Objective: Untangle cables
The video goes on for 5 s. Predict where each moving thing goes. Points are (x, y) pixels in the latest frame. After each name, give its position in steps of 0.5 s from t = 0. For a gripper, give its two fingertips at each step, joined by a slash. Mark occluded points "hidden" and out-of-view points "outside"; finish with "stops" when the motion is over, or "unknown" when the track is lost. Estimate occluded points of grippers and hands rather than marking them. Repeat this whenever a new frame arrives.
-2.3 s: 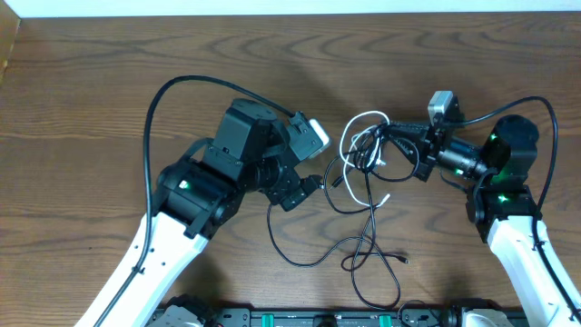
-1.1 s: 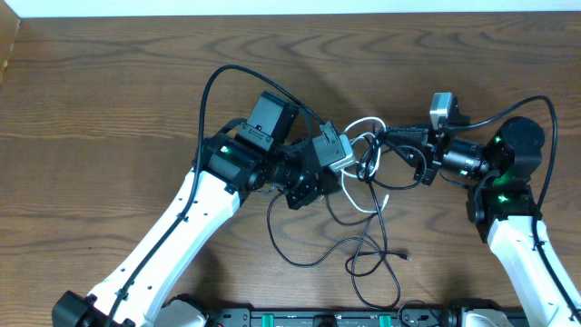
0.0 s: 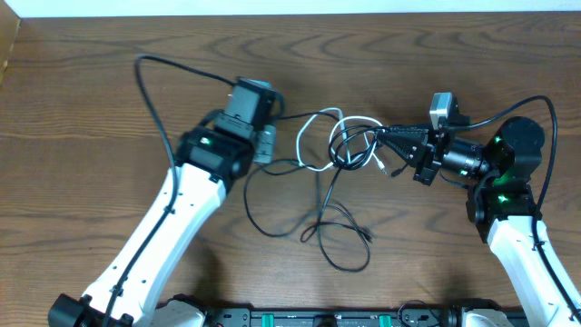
white cable: (340, 139) (336, 143) (337, 146) (356, 150) (347, 160) (341, 168) (341, 173) (342, 175) (342, 172) (330, 153) (320, 134)
long black cable: (318, 193) (311, 191) (306, 190) (307, 197) (307, 206) (307, 212) (308, 215) (308, 216) (307, 216) (302, 207) (298, 197)
short black cable: (332, 178) (323, 174) (319, 172) (333, 180) (336, 188) (338, 194) (337, 197) (335, 197) (333, 194) (329, 177) (325, 159)
robot's left gripper: (247, 132)/(249, 132) (205, 138)/(207, 138) (185, 145)/(224, 136) (221, 123)/(260, 130) (266, 126)/(295, 151) (313, 145)/(333, 186) (324, 145)/(342, 189) (334, 158)/(339, 171) (338, 158)/(339, 160) (322, 136)/(323, 137) (321, 111)/(323, 112)
robot's right gripper: (379, 134)/(379, 134) (379, 134)/(379, 134) (379, 134)/(379, 134) (379, 133)/(379, 133) (376, 145)/(376, 145) (368, 162)/(368, 162) (365, 168)/(365, 168) (364, 170)/(364, 170) (364, 175)/(363, 154) (362, 172)/(369, 122) (374, 121)/(393, 109)

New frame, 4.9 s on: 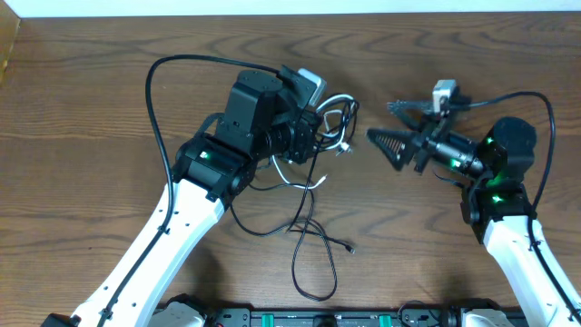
white cable: (320, 136) (321, 123) (328, 118) (334, 120) (314, 125) (267, 144) (267, 149) (307, 137) (340, 129) stops
long black cable: (298, 198) (299, 190) (302, 185) (305, 185) (298, 187) (283, 195) (293, 192) (306, 190) (317, 189) (320, 191) (322, 192)
short black cable: (325, 162) (328, 148) (333, 144) (336, 146) (320, 151) (287, 163) (294, 162) (322, 157) (346, 153) (349, 155) (350, 155)
robot's left gripper: (321, 117)/(322, 118) (327, 95)/(329, 96) (342, 103)/(344, 104) (343, 102)/(344, 103) (310, 105)/(312, 105) (248, 120)/(249, 118) (287, 106)/(289, 106) (337, 111)/(339, 112) (351, 111)/(353, 112) (365, 116)/(366, 117) (364, 117)/(365, 118)
robot's right gripper: (370, 129)/(389, 108) (377, 107)/(388, 105) (351, 113)/(356, 119) (355, 119)/(355, 119) (353, 121)/(353, 121) (352, 115)/(352, 115) (349, 119)/(361, 116) (358, 116)/(368, 116) (365, 117)/(370, 118) stops

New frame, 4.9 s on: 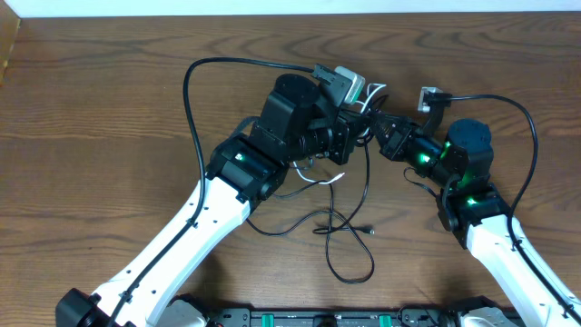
white cable: (344, 134) (339, 121) (325, 120) (299, 126) (247, 151) (279, 145) (314, 145) (334, 142) (336, 132) (272, 144) (288, 141)
long black cable: (323, 193) (316, 191) (309, 193) (301, 194) (281, 200) (288, 199) (303, 201) (311, 202) (309, 200) (291, 204) (295, 204)
short black cable: (354, 156) (335, 148) (325, 151) (310, 155) (277, 171) (300, 167) (332, 173) (348, 174) (339, 166) (293, 167) (306, 162)
robot's left gripper: (369, 119)/(370, 120) (329, 110)/(331, 110) (300, 108)/(301, 108) (274, 108)/(275, 108) (217, 119)/(219, 118) (291, 120)/(292, 120) (344, 127)/(346, 128) (359, 135)/(360, 137) (330, 112)/(332, 113) (259, 109)/(261, 109) (262, 108)/(263, 108)
robot's right gripper: (369, 116)/(369, 116) (361, 109)/(361, 109) (346, 131)/(346, 131) (344, 160)/(344, 160) (346, 175)/(346, 174) (343, 148)/(351, 124) (347, 136)/(364, 121) (360, 127)/(360, 126) (357, 125)/(357, 125) (344, 149)/(344, 149) (349, 145)/(357, 123)

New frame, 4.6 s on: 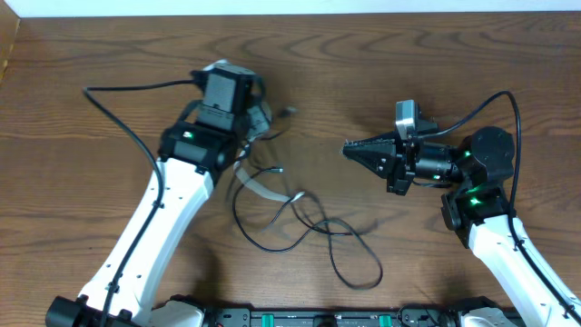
white cable: (256, 148) (296, 139) (326, 134) (324, 141) (333, 142) (330, 141) (306, 141) (282, 151) (313, 139) (337, 141) (341, 145)
long black cable: (287, 205) (297, 203) (305, 202) (306, 203) (310, 204) (307, 203) (297, 204) (294, 206) (303, 204) (311, 205) (314, 207)
short black cable: (281, 167) (312, 161) (334, 157) (334, 162) (341, 162) (338, 161) (316, 163) (306, 173) (323, 161) (342, 165) (349, 169)
robot's left gripper: (244, 113)/(246, 112) (279, 105)/(281, 105) (326, 112)/(327, 113) (336, 116)/(337, 117) (353, 119)/(354, 120) (337, 109)/(338, 110) (262, 115)/(264, 114) (253, 115)/(254, 114) (323, 104)/(324, 105) (348, 116)/(349, 116) (373, 125)/(374, 127)
robot's right gripper: (345, 149)/(345, 149) (348, 145)/(359, 120) (348, 141)/(366, 118) (352, 135)/(364, 121) (358, 129)/(358, 128) (357, 129)/(357, 129) (355, 131)/(355, 131) (358, 131)/(361, 127) (351, 142)/(368, 120) (354, 139)/(369, 123) (357, 134)/(360, 130)

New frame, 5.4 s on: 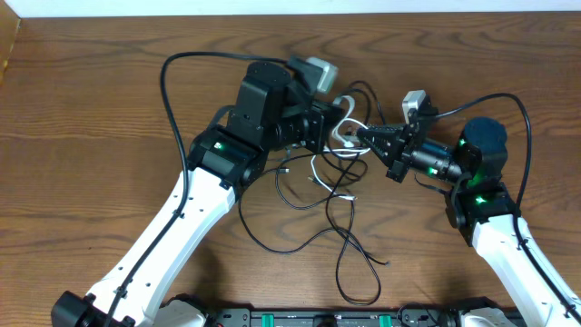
white cable: (341, 145) (313, 138) (295, 139) (307, 143) (340, 138) (348, 143) (357, 147) (363, 142) (232, 113) (163, 106) (214, 146)
long black cable: (315, 207) (304, 203) (301, 203) (308, 199) (318, 198) (322, 199) (329, 198) (350, 187) (342, 137) (333, 119) (334, 122)
short black cable: (350, 167) (314, 165) (301, 172) (323, 159) (350, 156) (361, 162) (372, 166) (381, 158) (281, 121) (226, 98) (229, 111)
robot's left gripper: (341, 111)/(343, 111) (255, 115)/(257, 114) (261, 106)/(262, 105) (325, 93)/(326, 94) (347, 97)/(348, 98) (369, 101)/(370, 102) (397, 112)/(398, 114) (366, 96)/(367, 97) (209, 61)/(210, 61) (173, 73)/(174, 73) (176, 81)/(177, 80)
robot's right gripper: (358, 132)/(358, 132) (356, 136)/(356, 136) (363, 138)/(373, 123) (361, 138)/(377, 118) (361, 138)/(378, 117) (361, 132)/(385, 122) (356, 131)/(386, 126) (390, 142)/(429, 151) (426, 155)/(467, 173) (422, 142)/(458, 162) (416, 141)/(451, 159)

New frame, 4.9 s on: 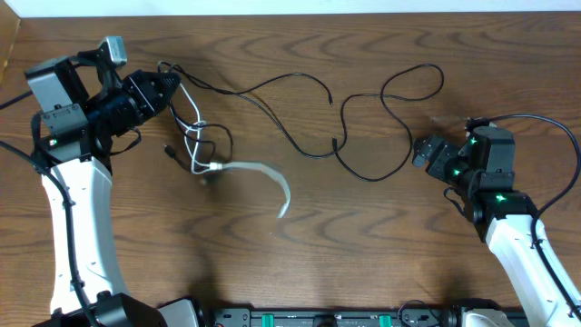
white cable: (214, 145) (211, 147) (213, 152) (216, 158) (219, 164) stops
long black cable: (334, 122) (334, 124) (334, 124) (328, 132) (324, 139) stops
short black cable: (229, 111) (231, 112) (232, 115) (231, 130) (231, 149) stops
robot's left gripper: (176, 79)/(177, 78) (167, 89)/(189, 75) (173, 103)/(193, 86) (141, 164)/(173, 138) (128, 174)/(162, 148) (152, 171)/(186, 148) (205, 176)/(223, 156) (211, 192)/(227, 172) (212, 190)/(228, 170) (201, 183)/(218, 157) (192, 184)/(208, 157)

